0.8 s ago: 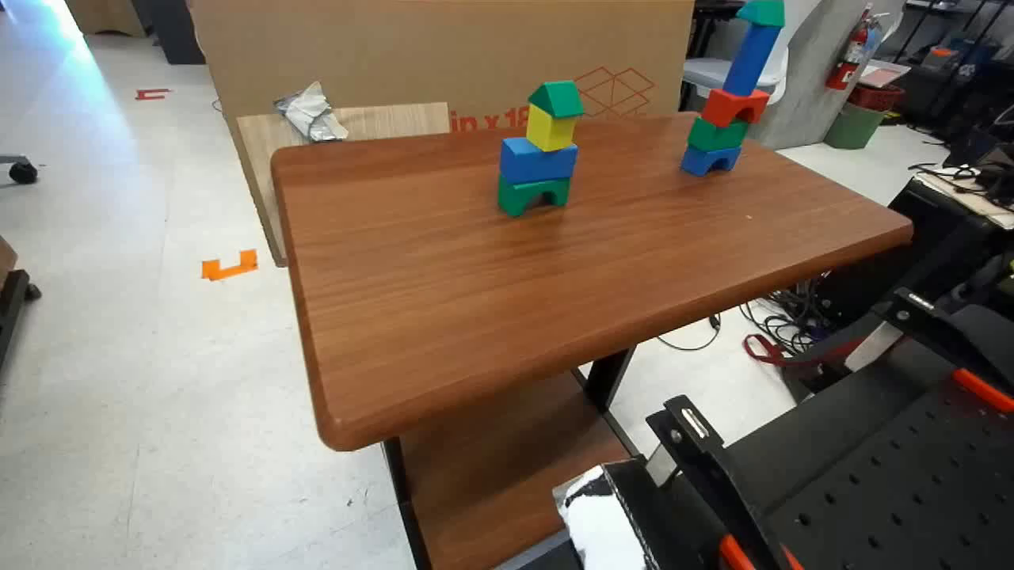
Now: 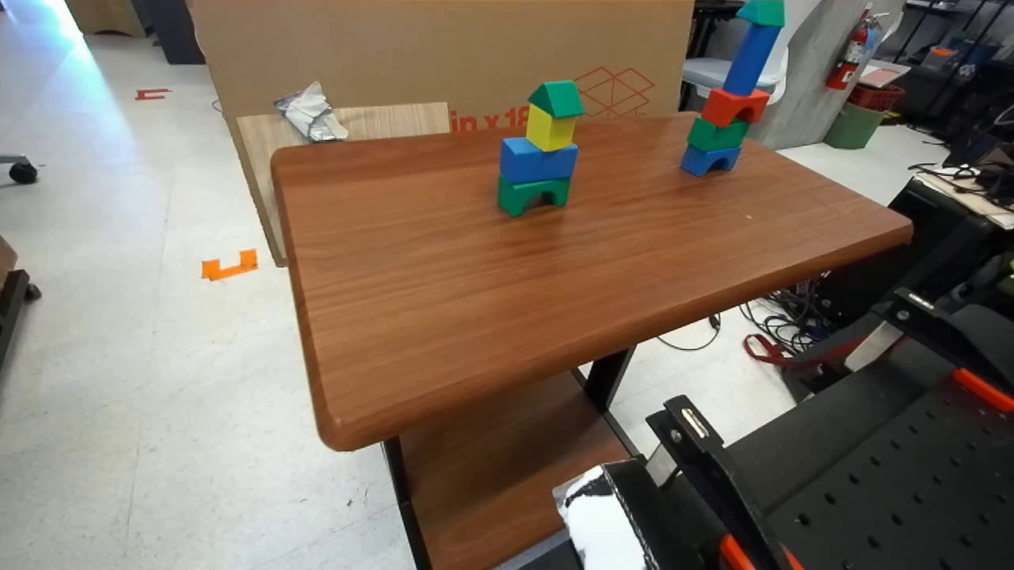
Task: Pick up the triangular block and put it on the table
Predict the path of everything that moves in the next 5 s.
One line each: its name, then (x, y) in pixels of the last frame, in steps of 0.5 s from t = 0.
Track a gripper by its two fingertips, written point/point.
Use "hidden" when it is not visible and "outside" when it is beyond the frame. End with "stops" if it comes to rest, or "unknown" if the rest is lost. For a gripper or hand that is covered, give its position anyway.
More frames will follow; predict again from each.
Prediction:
robot gripper: outside outside outside outside outside outside outside (584, 23)/(694, 24) (543, 62)/(648, 57) (524, 79)/(619, 73) (527, 84)/(601, 79)

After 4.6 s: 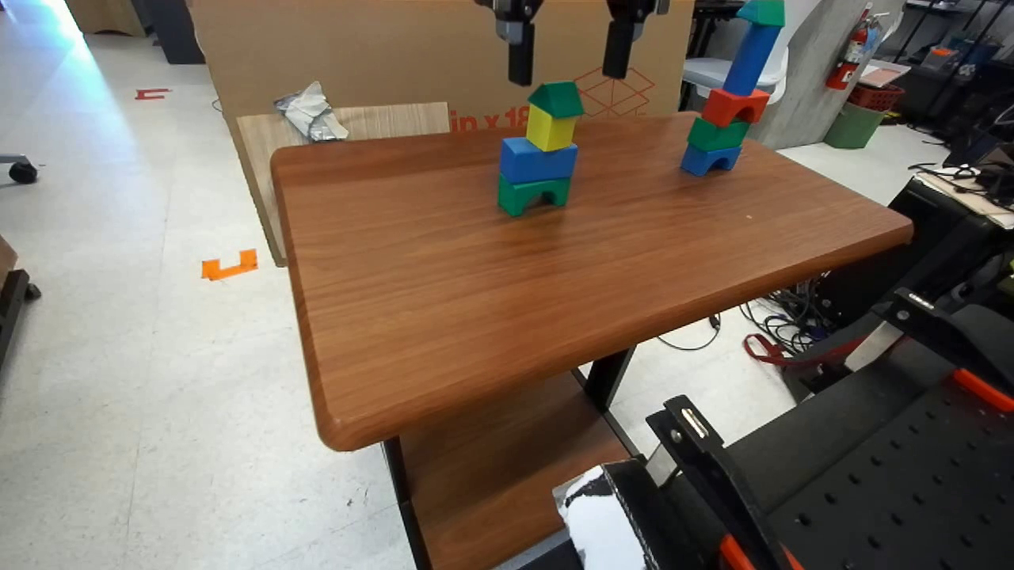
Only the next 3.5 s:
green triangular block: (556, 100) (559, 93) (563, 87) (600, 110) (639, 165) (637, 237) (628, 260) (626, 260)
robot gripper: (520, 82)/(613, 76) (528, 85)/(598, 79) (537, 88)/(583, 83) (574, 116)/(612, 108) (614, 173)/(653, 161) (615, 245)/(651, 230) (601, 269)/(651, 249) (575, 206)/(670, 177)

